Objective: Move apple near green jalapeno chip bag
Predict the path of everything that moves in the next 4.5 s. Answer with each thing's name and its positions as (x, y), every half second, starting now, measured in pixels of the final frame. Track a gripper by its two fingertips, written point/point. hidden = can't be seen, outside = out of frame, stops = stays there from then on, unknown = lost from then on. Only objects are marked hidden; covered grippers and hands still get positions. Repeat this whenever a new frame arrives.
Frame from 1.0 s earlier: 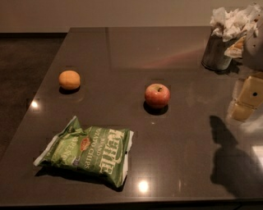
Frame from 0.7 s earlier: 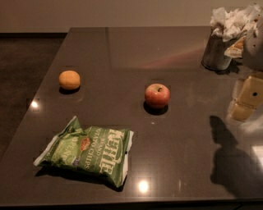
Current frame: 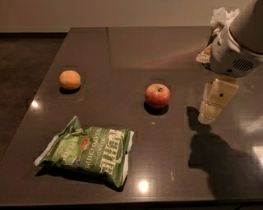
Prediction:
red apple: (157, 96) (157, 96) (157, 96) (157, 97) (156, 98) (152, 99) (141, 102) (130, 105) (121, 109) (118, 112)
robot gripper: (197, 59)/(203, 121) (179, 66)/(184, 122) (165, 73)/(168, 124) (160, 78)/(162, 121) (155, 83)/(156, 117) (148, 88)/(149, 115) (136, 89)/(138, 118) (125, 92)/(129, 121) (115, 95)/(122, 125) (111, 98)/(119, 128)

